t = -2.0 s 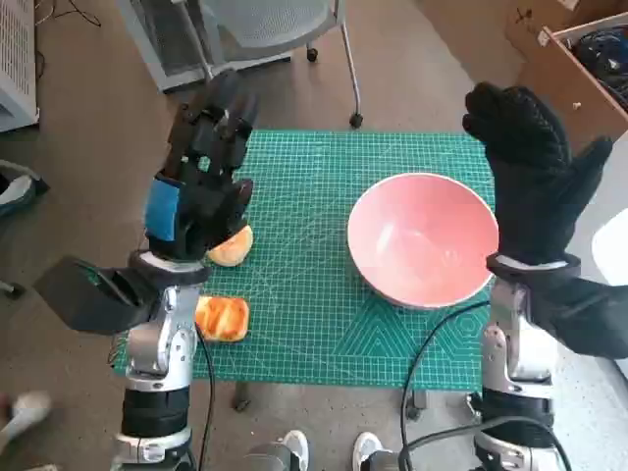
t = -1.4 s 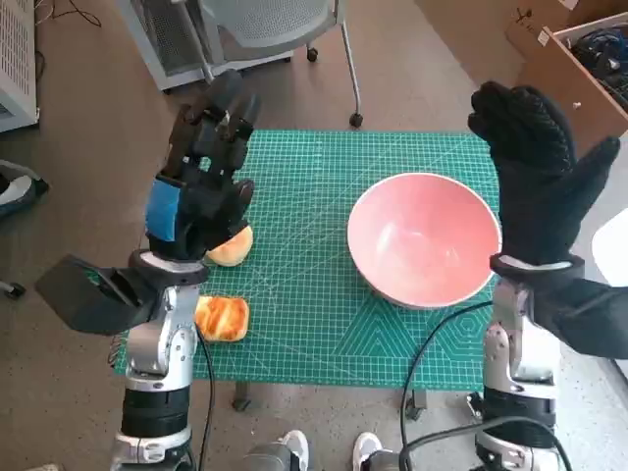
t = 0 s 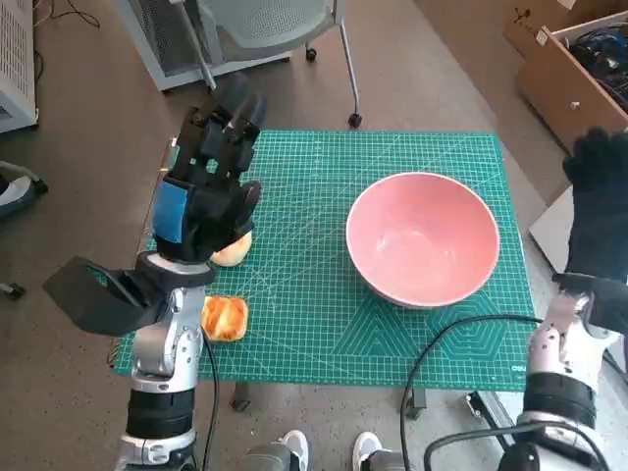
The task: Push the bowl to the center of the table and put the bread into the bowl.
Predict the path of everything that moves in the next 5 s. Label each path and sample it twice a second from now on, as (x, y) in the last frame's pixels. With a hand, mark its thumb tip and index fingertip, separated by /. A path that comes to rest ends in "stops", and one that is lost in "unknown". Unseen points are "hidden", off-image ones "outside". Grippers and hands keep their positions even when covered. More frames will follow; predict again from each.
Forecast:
pink bowl: (424, 240) (424, 240) (412, 240) (390, 242) (364, 240) (350, 240) stops
left robot hand: (254, 185)/(258, 98) (253, 185)/(257, 98) (250, 187)/(254, 101) (245, 187)/(248, 100) (241, 191)/(241, 102) (242, 190)/(241, 103) (242, 191)/(240, 103) (238, 190)/(237, 105) (231, 198)/(222, 99) (190, 253)/(201, 135) (184, 316)/(217, 211)
right gloved robot hand: (626, 188)/(622, 136) (626, 198)/(576, 165) (565, 199)/(518, 177) (518, 190)/(474, 176) (496, 176)/(450, 163) (483, 168)/(436, 157) (515, 159)/(466, 145) (589, 140)/(522, 97) (609, 143)/(526, 86) (591, 140)/(510, 86) (575, 139)/(496, 88)

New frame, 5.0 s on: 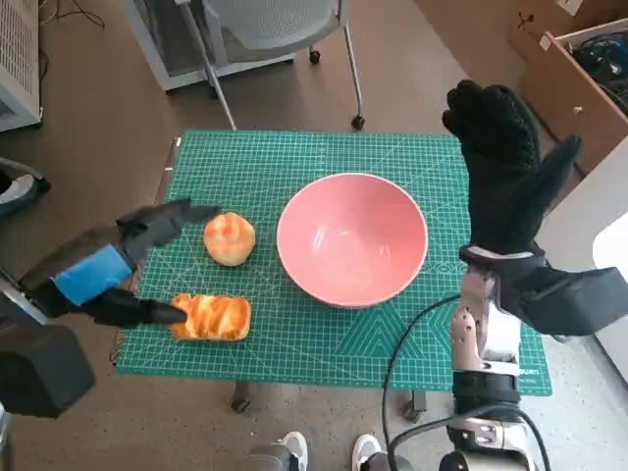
long striped bread: (207, 318) (207, 318) (207, 318) (207, 318) (207, 316) (203, 307) (196, 293) (228, 257) (312, 237) (341, 236) (347, 254)
left robot hand: (184, 316)/(217, 211) (182, 360)/(223, 264) (193, 378)/(235, 293) (199, 356)/(239, 286) (211, 344)/(244, 290) (210, 332)/(243, 285) (208, 321)/(240, 270) (242, 288)/(277, 232) (321, 269)/(362, 214) (345, 270)/(389, 214) (344, 271)/(391, 204)
right gloved robot hand: (575, 139)/(496, 88) (575, 139)/(496, 88) (571, 136)/(494, 87) (573, 136)/(494, 85) (575, 137)/(495, 86) (575, 139)/(497, 88) (577, 143)/(499, 91) (574, 146)/(497, 96) (581, 148)/(502, 97) (598, 155)/(518, 102) (608, 160)/(527, 106)

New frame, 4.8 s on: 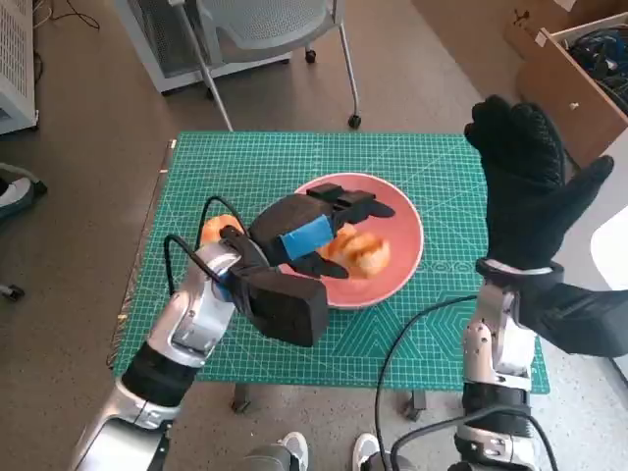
round bread bun: (229, 239) (229, 239) (229, 239) (229, 239) (229, 239) (229, 239) (229, 239) (229, 239) (231, 236) (239, 218) (269, 199)
left robot hand: (346, 274)/(392, 212) (341, 268)/(389, 192) (283, 235)/(313, 141) (256, 238)/(279, 148) (229, 240)/(244, 154) (227, 250)/(240, 172) (233, 261)/(250, 194) (236, 264)/(256, 208) (240, 261)/(261, 216) (249, 245)/(271, 205) (280, 230)/(306, 179)
right gloved robot hand: (608, 160)/(527, 106) (607, 161)/(526, 106) (603, 160)/(522, 105) (595, 157)/(515, 104) (587, 153)/(508, 103) (586, 152)/(507, 102) (591, 152)/(511, 102) (595, 154)/(515, 103) (597, 158)/(517, 105) (596, 161)/(517, 108) (593, 163)/(515, 111)

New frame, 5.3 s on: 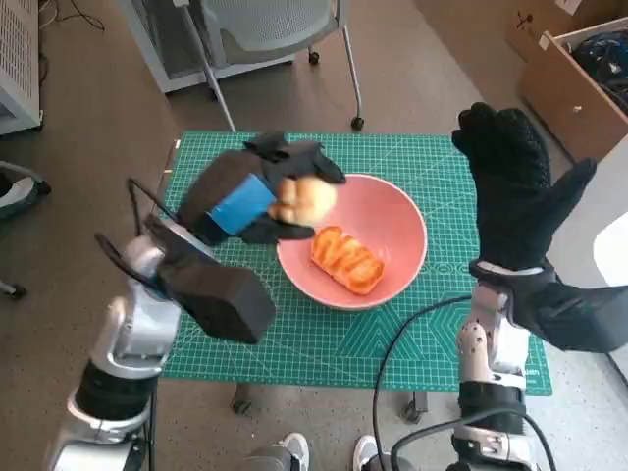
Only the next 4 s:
round bread bun: (302, 201) (341, 228) (370, 255) (377, 242) (358, 224) (363, 229) stops
left robot hand: (312, 233)/(343, 179) (344, 264)/(385, 195) (356, 277)/(400, 193) (352, 266)/(386, 172) (324, 213)/(328, 107) (285, 158)/(267, 59) (272, 141)/(258, 40) stops
right gloved robot hand: (591, 164)/(513, 112) (600, 167)/(521, 114) (606, 169)/(525, 115) (609, 168)/(528, 114) (614, 163)/(532, 109) (622, 140)/(536, 87) (626, 121)/(539, 68) (626, 116)/(533, 65) (623, 115)/(527, 66)

